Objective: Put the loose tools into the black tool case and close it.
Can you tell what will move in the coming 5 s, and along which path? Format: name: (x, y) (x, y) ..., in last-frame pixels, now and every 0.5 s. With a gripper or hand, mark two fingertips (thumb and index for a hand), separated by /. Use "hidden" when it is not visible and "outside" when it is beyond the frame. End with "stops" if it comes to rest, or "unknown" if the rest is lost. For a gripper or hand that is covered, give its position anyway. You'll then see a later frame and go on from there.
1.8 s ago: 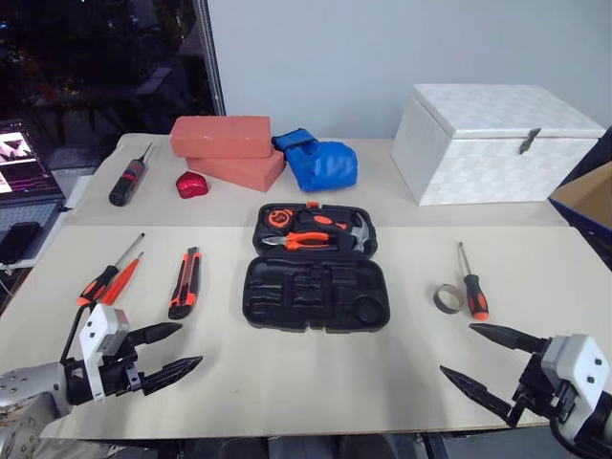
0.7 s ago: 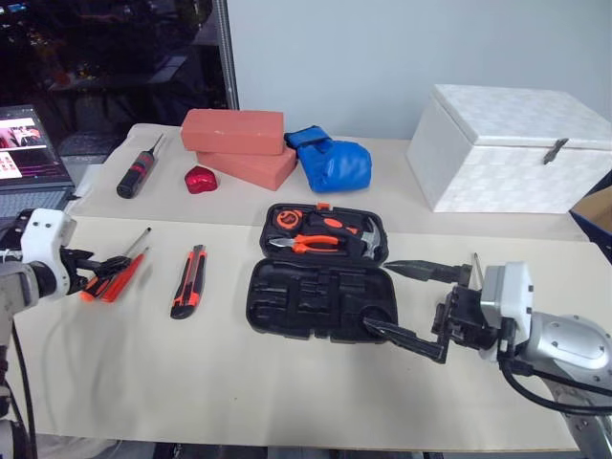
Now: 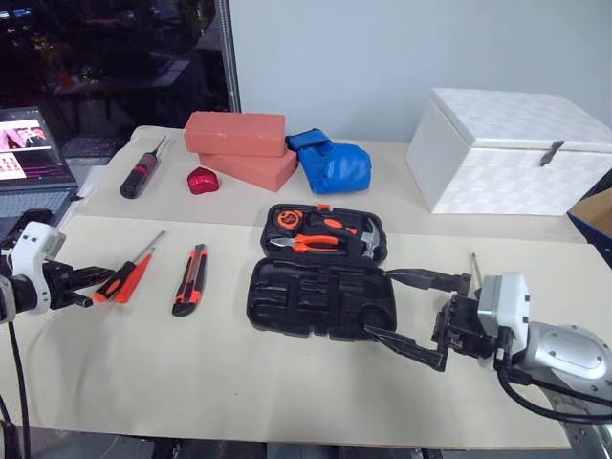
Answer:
black and orange screwdriver: (124, 271) (121, 273) (125, 271) (210, 264) (295, 257) (305, 265) (302, 267) stops
black and orange screwdriver: (482, 297) (477, 296) (482, 298) (482, 298) (482, 298) (483, 299) (485, 299) (485, 300) (482, 299) (483, 298) (484, 285)
left gripper: (108, 271)/(116, 273) (113, 239)/(128, 245) (107, 280)/(121, 285) (191, 267)/(196, 275) (274, 253)/(271, 264) (287, 259)/(283, 271) (293, 251)/(287, 267) (302, 254)/(297, 265) (302, 257)/(306, 263) (315, 260)/(321, 283) (324, 263)/(330, 303)
right gripper: (383, 273)/(363, 326) (387, 277)/(363, 329) (389, 274)/(363, 325) (424, 285)/(394, 332) (458, 295)/(424, 339) (466, 294)/(433, 339) (462, 292)/(431, 339) (461, 293)/(430, 338) (502, 294)/(462, 327) (504, 297)/(481, 313) (484, 287)/(479, 294)

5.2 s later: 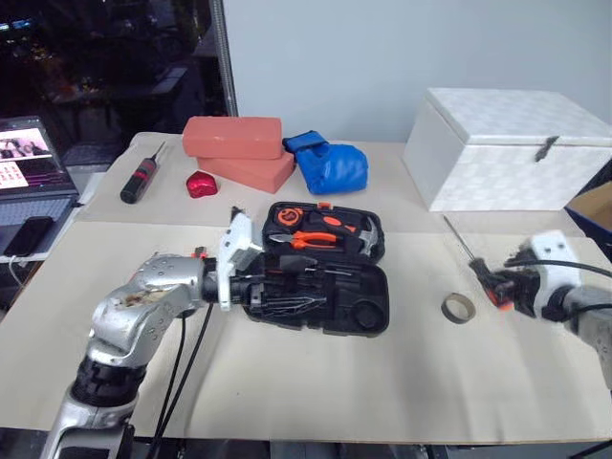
black and orange screwdriver: (483, 271) (366, 273) (338, 274) (330, 279) (332, 280) (330, 280) (326, 281) (329, 281) (331, 283) (335, 282) (339, 281)
slim orange tester screwdriver: hidden hidden hidden hidden hidden (124, 280) (120, 284) (124, 280) (123, 281) (207, 280) (290, 279)
left gripper: (318, 261)/(327, 301) (244, 281)/(255, 316) (224, 283)/(236, 318) (224, 283)/(237, 319) (226, 285)/(238, 319) (226, 288)/(238, 323) (218, 296)/(233, 326) (118, 265)/(151, 270) (117, 281)/(131, 285) (202, 277)/(208, 285) (287, 273)/(285, 285)
right gripper: (488, 273)/(480, 281) (370, 270)/(364, 278) (342, 271)/(337, 278) (333, 274)/(328, 282) (336, 274)/(330, 283) (337, 258)/(334, 271) (334, 274)/(330, 280) (344, 257)/(335, 288) (358, 253)/(347, 306) (391, 265)/(373, 319) (425, 277)/(400, 332)

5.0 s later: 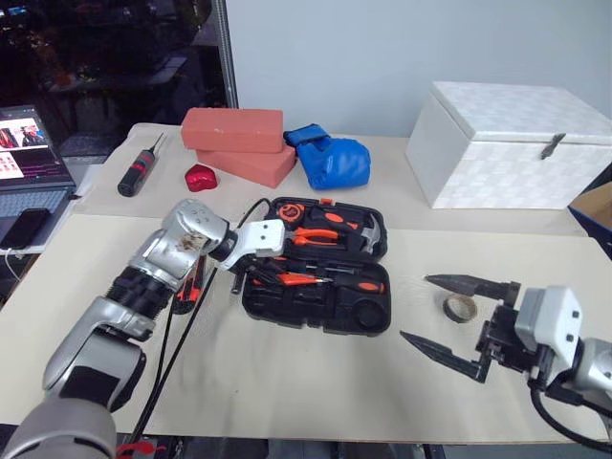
orange and black utility knife: (191, 279) (193, 278) (193, 278) (194, 278) (195, 277) (200, 275) (253, 262) (301, 299) (304, 303) (307, 306) (307, 308)
left gripper: (287, 273)/(285, 285) (286, 273)/(284, 285) (289, 270)/(286, 290) (260, 260)/(271, 277) (216, 254)/(244, 263) (194, 281)/(214, 284) (246, 259)/(263, 271) (289, 292)/(291, 310) (297, 296)/(300, 308) (306, 299)/(308, 307) (314, 295)/(316, 308)
right gripper: (425, 277)/(400, 332) (427, 281)/(401, 335) (426, 287)/(399, 339) (423, 285)/(398, 339) (419, 282)/(395, 335) (416, 273)/(396, 327) (418, 278)/(399, 335) (433, 288)/(412, 344) (443, 292)/(420, 347) (453, 297)/(428, 351) (467, 302)/(439, 342)

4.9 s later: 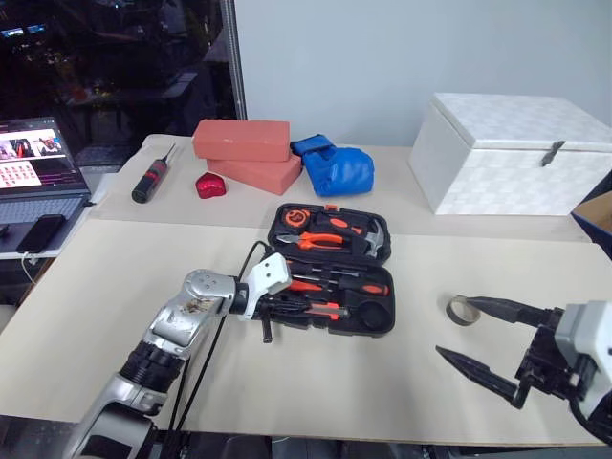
roll of tape: (463, 310) (466, 312) (469, 314) (397, 316) (378, 320) (375, 322) (375, 321) (376, 322) (374, 316) (383, 315) hidden
black plastic tool case: (324, 272) (327, 271) (326, 272) (327, 272) (326, 272) (326, 273) (327, 273) (327, 273) (323, 266) (332, 257) (323, 303)
left gripper: (309, 300)/(312, 307) (333, 274)/(334, 311) (338, 271)/(342, 309) (313, 279)/(318, 318) (307, 278)/(313, 318) (302, 263)/(309, 296) (272, 234)/(292, 246) (280, 223)/(286, 231) (273, 219)/(275, 227) (265, 217)/(269, 224) (191, 296)/(200, 315)
right gripper: (465, 300)/(435, 346) (478, 309)/(453, 326) (465, 315)/(454, 319) (395, 307)/(388, 313) (376, 314)/(370, 323) (357, 302)/(357, 320) (383, 240)/(371, 259) (389, 236)/(382, 247) (387, 228)/(384, 234) (404, 223)/(401, 228) (447, 320)/(441, 330)
human hand: outside outside outside outside outside outside outside (13, 215)/(37, 218) (3, 223)/(17, 226) outside outside

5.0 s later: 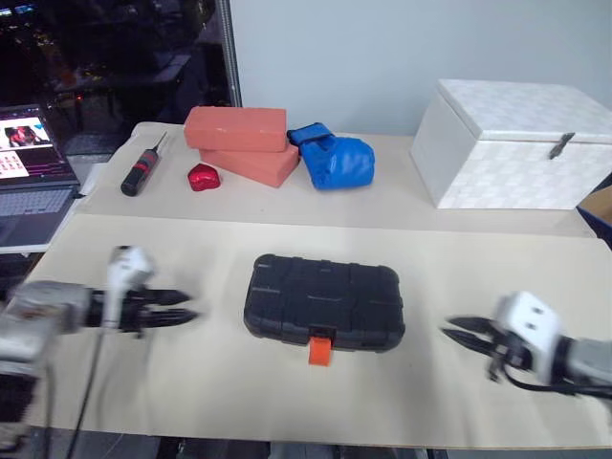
black plastic tool case: (323, 303) (319, 297) (297, 266) (294, 259) (295, 258) (293, 258) (291, 258) stops
left gripper: (191, 296)/(200, 315) (234, 311)/(237, 316) (261, 292)/(264, 296) (271, 279)/(273, 283) (274, 276)/(276, 280) stops
right gripper: (447, 320)/(441, 330) (381, 358)/(378, 361) (365, 268)/(361, 272) (350, 262)/(346, 266) (333, 279)/(329, 283) (328, 276)/(324, 279) (332, 287)/(328, 290) (321, 292)/(317, 295) (317, 284)/(313, 287) (328, 281)/(324, 283) (330, 271)/(327, 275)

